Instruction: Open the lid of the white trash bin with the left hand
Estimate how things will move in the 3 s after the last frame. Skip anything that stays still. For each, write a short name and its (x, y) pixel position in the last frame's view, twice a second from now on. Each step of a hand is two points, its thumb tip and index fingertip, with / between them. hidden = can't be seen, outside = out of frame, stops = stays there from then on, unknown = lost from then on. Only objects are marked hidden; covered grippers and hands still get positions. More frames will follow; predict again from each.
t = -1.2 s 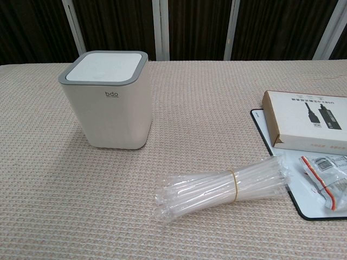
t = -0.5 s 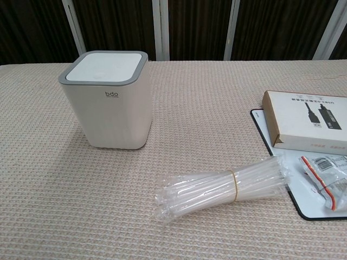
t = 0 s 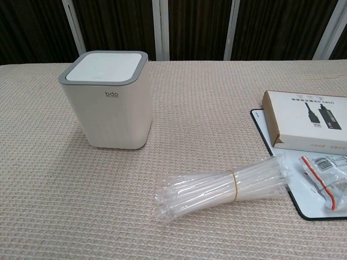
white trash bin with hinged lid: (110, 99) (110, 99) (110, 99) (112, 99) (115, 95) (113, 83) (114, 82)
left robot hand: outside outside (22, 56)/(64, 43) (72, 87)/(104, 76) (83, 88)/(113, 75) outside outside

